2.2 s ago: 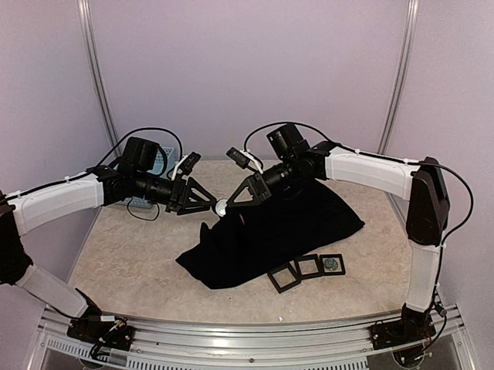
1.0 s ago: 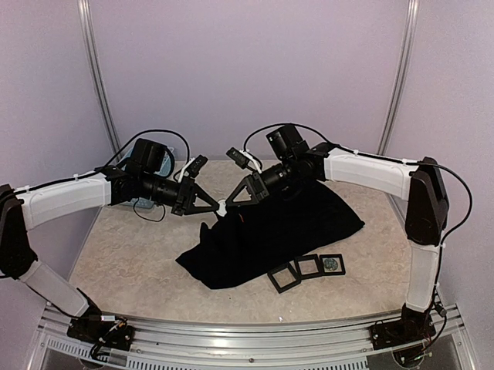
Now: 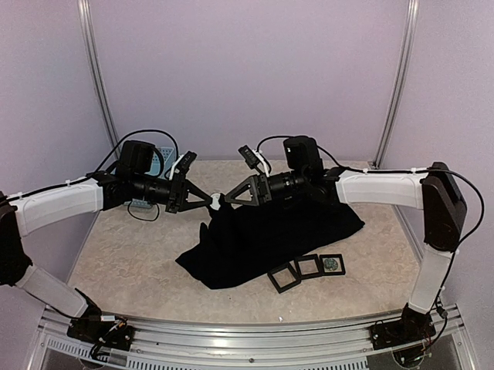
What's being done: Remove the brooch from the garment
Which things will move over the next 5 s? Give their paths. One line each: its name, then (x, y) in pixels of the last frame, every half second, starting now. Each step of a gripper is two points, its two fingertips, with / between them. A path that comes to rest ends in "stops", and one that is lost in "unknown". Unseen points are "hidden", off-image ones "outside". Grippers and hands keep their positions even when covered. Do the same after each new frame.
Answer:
robot's right gripper: (226, 199)/(230, 200) (222, 205)/(224, 207) (220, 205)/(221, 206) (219, 206)/(220, 207) (217, 207)/(218, 208) (217, 212)/(218, 213) (216, 208)/(218, 211) (217, 205)/(222, 211) (224, 190)/(228, 194) (229, 199)/(233, 204) (226, 198)/(227, 201)

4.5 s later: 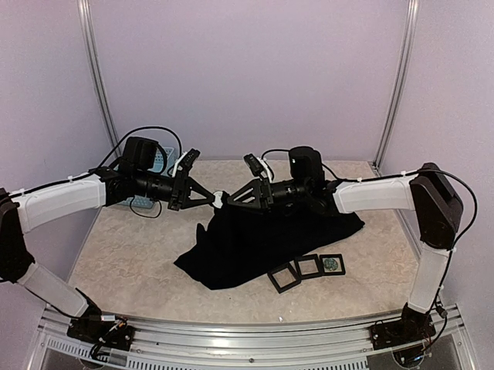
white round brooch: (219, 200) (219, 197) (219, 196) (219, 196) (215, 197) (214, 201) (212, 206) (211, 207) (211, 207) (210, 203) (211, 202)
robot's right gripper: (229, 200)/(233, 205) (226, 198)/(227, 201) (223, 197)/(224, 200) (222, 198)/(222, 199) (218, 200)/(219, 201) (217, 202)/(218, 204) (216, 207)/(218, 209) (214, 208)/(219, 211) (210, 208)/(215, 211) (222, 187)/(227, 191) (223, 195)/(229, 199)

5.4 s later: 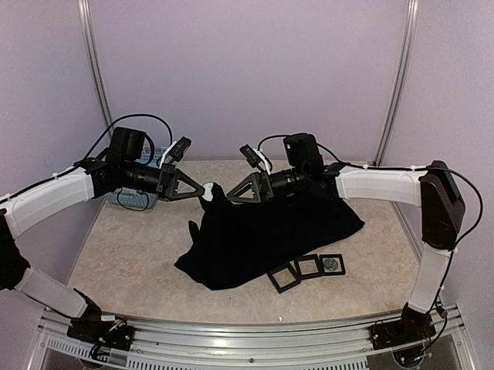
white round brooch: (208, 191) (210, 192) (212, 193) (213, 195) (214, 195) (214, 196) (213, 198) stops
robot's left gripper: (203, 191)/(203, 191) (206, 190)/(206, 190) (207, 192)/(207, 192) (209, 194)/(209, 194) (209, 194)/(209, 194) (208, 195)/(208, 194) (208, 197)/(208, 197) (208, 200)/(208, 200) (209, 202)/(209, 202) (210, 204)/(210, 203) (211, 199)/(211, 199)
robot's right gripper: (228, 197)/(234, 199) (224, 191)/(225, 192) (223, 189)/(224, 190) (219, 195)/(219, 196) (218, 196)/(218, 197) (217, 197)/(217, 197) (216, 199)/(217, 200) (215, 203)/(216, 203) (215, 205)/(216, 205) (215, 206)/(216, 207) (212, 203)/(214, 204)

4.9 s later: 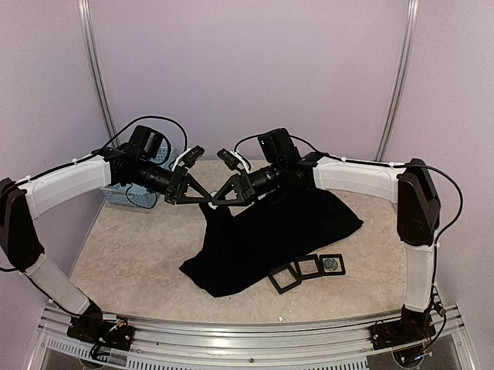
white round brooch: (214, 200) (214, 200) (213, 200) (210, 190) (205, 168) (204, 153) (210, 154) (215, 163) (217, 170) stops
black garment: (269, 234) (269, 234) (269, 234) (268, 232) (266, 226) (261, 219) (261, 221) (264, 225) (266, 228) stops
robot's left gripper: (212, 199)/(212, 199) (209, 201)/(209, 201) (208, 200)/(208, 200) (202, 195)/(202, 195) (200, 168)/(201, 168) (196, 151)/(197, 151) (200, 148)/(200, 148) (211, 168)/(211, 168) (211, 172)/(211, 171) stops
robot's right gripper: (212, 203)/(214, 204) (217, 194)/(221, 197) (227, 192)/(236, 191) (223, 198)/(232, 196) (222, 160)/(229, 160) (222, 169)/(227, 170) (232, 132)/(234, 132) (220, 161)/(220, 162) (217, 181)/(217, 182) stops

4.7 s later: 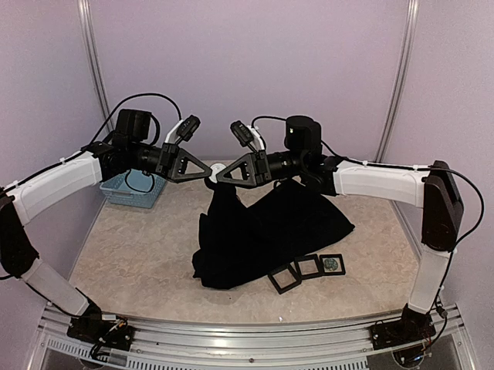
white round brooch: (218, 173) (218, 175) (218, 175) (217, 176) (216, 180) (216, 182) (217, 181) (217, 182) (216, 187) (212, 195) (209, 200)
orange patterned brooch: (238, 198) (240, 200) (241, 200) (241, 202) (239, 204) (239, 206) (240, 205) (240, 206) (239, 210) (238, 217) (237, 220)
robot's left gripper: (211, 173)/(211, 173) (212, 176)/(212, 176) (211, 175)/(211, 174) (211, 176)/(211, 176) (210, 178)/(211, 178) (211, 182)/(211, 182) (214, 181)/(214, 181) (214, 181)/(214, 181) (210, 189)/(210, 189) (206, 194)/(206, 194) (205, 198)/(205, 198)
robot's right gripper: (217, 178)/(217, 179) (220, 178)/(220, 180) (220, 177)/(220, 178) (219, 178)/(220, 179) (218, 181)/(219, 182) (218, 185)/(219, 186) (218, 185)/(219, 186) (219, 185)/(220, 186) (219, 185)/(222, 188) (232, 164)/(238, 165) (222, 206)/(231, 202)

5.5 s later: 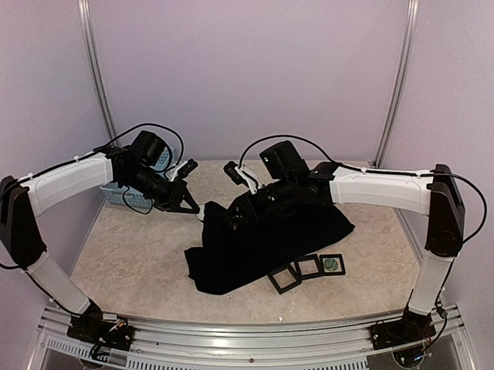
white round brooch: (201, 213) (196, 231) (185, 244) (171, 221) (188, 181) (208, 165) (215, 172) (216, 176) stops
orange patterned brooch: (234, 225) (227, 228) (216, 228) (211, 228) stops
robot's left gripper: (198, 211)/(199, 211) (194, 229)/(194, 229) (183, 243)/(184, 243) (157, 232)/(158, 232) (190, 172)/(190, 171) (202, 163)/(202, 162) (209, 173)/(208, 173) stops
robot's right gripper: (224, 218)/(232, 213) (216, 221)/(224, 214) (216, 221)/(224, 215) (221, 217)/(229, 211) (243, 174)/(251, 173) (236, 166)/(240, 167) (219, 167)/(223, 168) (215, 180)/(219, 180) stops

